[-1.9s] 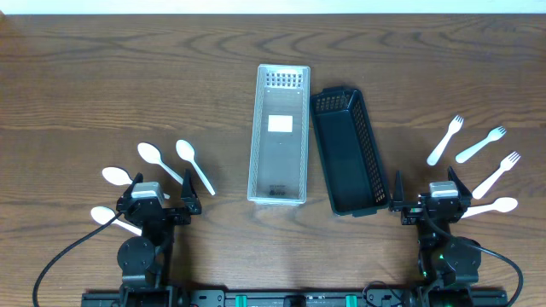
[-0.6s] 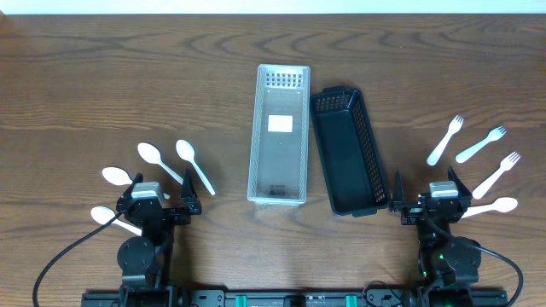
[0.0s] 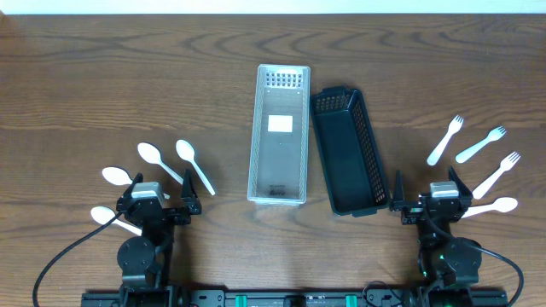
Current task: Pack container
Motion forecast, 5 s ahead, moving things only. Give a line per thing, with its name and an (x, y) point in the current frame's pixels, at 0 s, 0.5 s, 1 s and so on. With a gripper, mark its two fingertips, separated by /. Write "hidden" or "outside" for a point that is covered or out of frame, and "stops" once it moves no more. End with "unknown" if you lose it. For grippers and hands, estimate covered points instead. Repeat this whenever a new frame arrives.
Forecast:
black plastic bin: (349, 151) (349, 151) (349, 151) (349, 151) (348, 147) (346, 140) (342, 134) (342, 133) (342, 133) (340, 133) (331, 133)
robot's left gripper: (141, 175)/(186, 172) (149, 184)/(190, 177) (137, 139)/(183, 133) (143, 142)/(187, 136) stops
robot's right gripper: (399, 172)/(448, 168) (399, 170)/(442, 171) (398, 160)/(445, 162) (407, 190)/(407, 190) (393, 211)/(393, 211) (382, 211)/(382, 211) (365, 206)/(365, 206) (392, 159)/(393, 159) (385, 133)/(386, 133) (367, 127)/(370, 127) (356, 125)/(358, 125)

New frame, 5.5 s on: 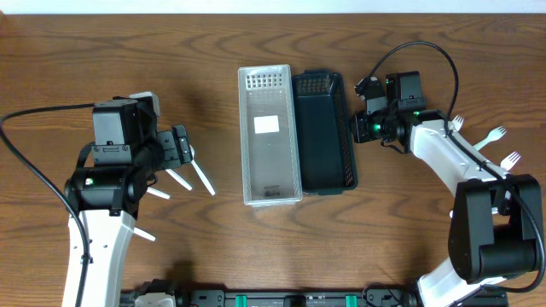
white plastic fork: (445, 140) (445, 140) (445, 140) (445, 140) (445, 140) (445, 140) (445, 140) (445, 140) (445, 139) (444, 140) (407, 122)
robot's right gripper: (348, 124)/(350, 124) (345, 126)/(348, 126) (382, 109)/(422, 119) (447, 103)/(478, 128) (447, 109)/(477, 133) (439, 112)/(471, 133) (439, 118)/(466, 134) (445, 122)/(459, 131) (447, 121)/(458, 128) (449, 122)/(456, 126) (425, 90)/(434, 93)

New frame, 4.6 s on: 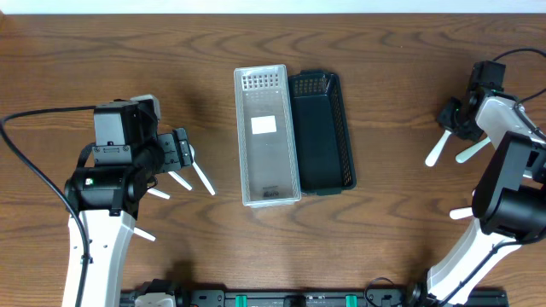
white plastic fork: (444, 141) (398, 118) (326, 154) stops
mint green plastic fork: (480, 145) hidden (480, 145) (480, 145) (480, 145) (480, 145) (480, 145) (479, 145) (477, 144) (468, 130) (354, 124)
robot's right gripper: (449, 123)/(456, 127) (400, 85)/(409, 86) (317, 128)/(325, 128) (334, 78)/(357, 79) (514, 77)/(538, 100) (490, 119)/(512, 141) (483, 125)/(503, 146) (486, 129)/(499, 142) (490, 133)/(495, 138) (473, 114)/(479, 119) (342, 93)/(350, 93)

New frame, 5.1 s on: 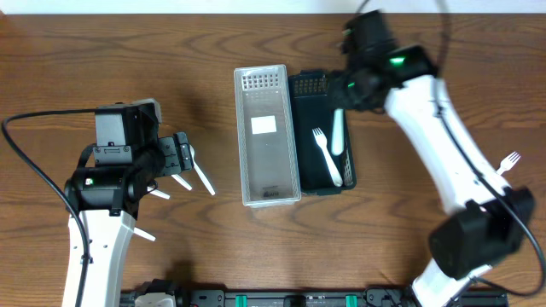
mint green plastic fork: (339, 123) (322, 145) (310, 152) (306, 154) stops
white plastic fork: (497, 175) (497, 175) (497, 175) (497, 175) (497, 175) (496, 172) (491, 151) (485, 131) (443, 125) (368, 133) (311, 143)
robot's right gripper: (333, 100)/(341, 100) (315, 124)/(334, 123) (389, 58)/(420, 69) (516, 110)/(538, 136) (495, 160)/(515, 183) (487, 161)/(507, 181) (495, 169)/(499, 173) (490, 164)/(492, 166) (414, 68)/(418, 69) (326, 116)/(329, 116) (315, 122)/(334, 120)

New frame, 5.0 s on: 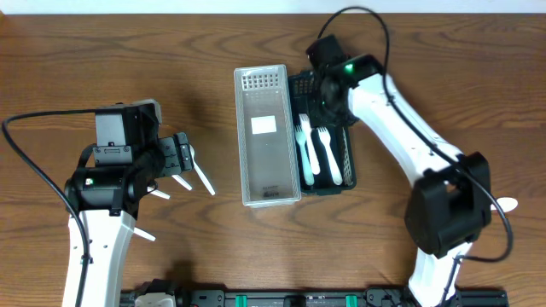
white plastic spoon: (485, 208) (485, 208) (485, 208) (485, 208) (485, 208) (485, 208) (477, 193) (469, 177) (442, 152) (348, 114) (318, 159)
robot's right gripper: (318, 118)/(337, 117) (470, 74)/(496, 108) (493, 150)/(507, 187) (472, 174)/(486, 209) (480, 182)/(492, 217) (479, 194)/(488, 219) (484, 202)/(488, 213) (485, 206)/(486, 209) (445, 129)/(448, 131) (335, 112)/(339, 112) (309, 132)/(327, 129)

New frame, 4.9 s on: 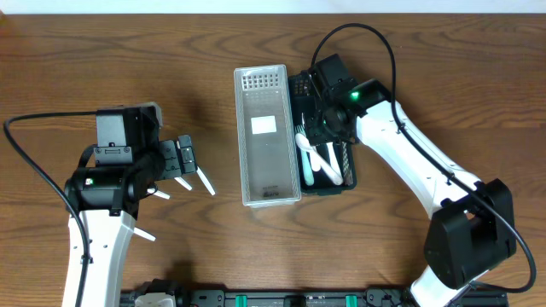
white plastic spoon: (195, 166) (195, 166) (195, 166) (195, 166) (195, 166) (195, 166) (199, 166) (199, 162) (233, 127) (270, 134) (268, 145)
robot's left gripper: (145, 154)/(190, 148) (146, 156)/(189, 142) (165, 164)/(201, 146) (179, 162)/(213, 146) (180, 166)/(214, 151) (189, 167)/(205, 159) (194, 164)/(200, 161) (196, 164)/(197, 164) (238, 89)/(239, 89) (267, 131)/(276, 132) (191, 102)/(226, 98)
robot's right gripper: (310, 134)/(326, 131) (373, 72)/(405, 77) (416, 100)/(447, 110) (412, 104)/(443, 114) stops

